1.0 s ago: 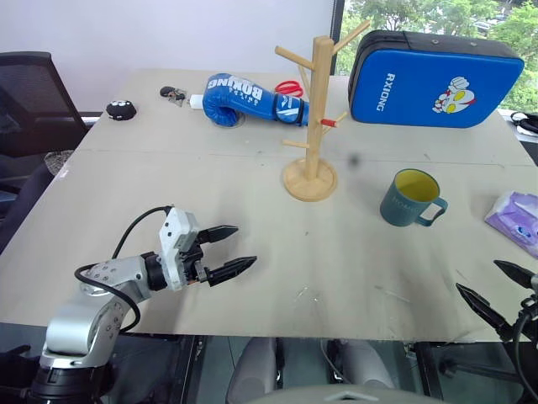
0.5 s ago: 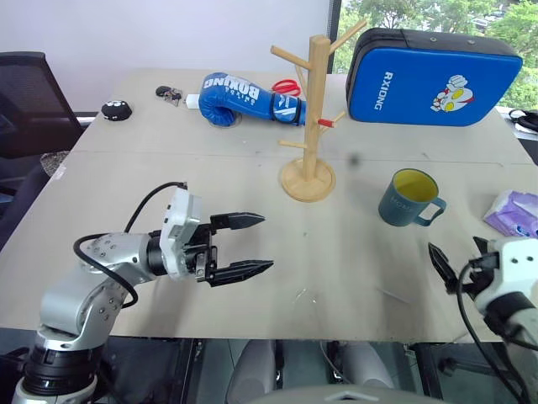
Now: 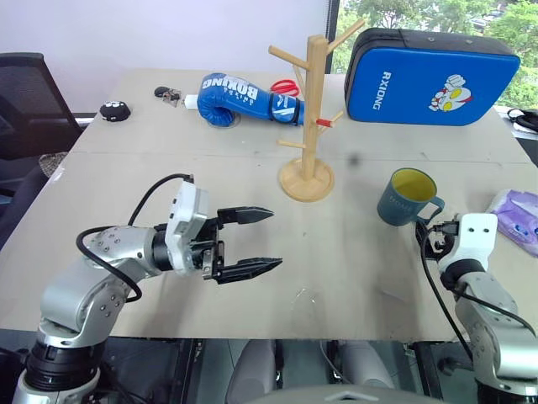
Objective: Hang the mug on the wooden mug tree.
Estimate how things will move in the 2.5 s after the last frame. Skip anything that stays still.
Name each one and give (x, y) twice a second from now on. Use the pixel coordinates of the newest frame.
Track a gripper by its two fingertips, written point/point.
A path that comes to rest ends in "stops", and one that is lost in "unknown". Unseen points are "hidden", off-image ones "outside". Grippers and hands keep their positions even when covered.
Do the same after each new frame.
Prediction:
teal mug with yellow interior: (410, 198) (410, 200) (376, 180) (342, 163) (330, 157) (318, 151)
left gripper: (274, 213)/(282, 260) (268, 213)/(279, 259) (222, 204)/(237, 242) (208, 203)/(226, 239) (211, 206)/(231, 240) (216, 214)/(240, 244)
right gripper: (418, 221)/(456, 215) (428, 212)/(447, 206) (401, 175)/(409, 167) (369, 159)/(377, 146) (358, 169)/(372, 151) (370, 202)/(394, 173)

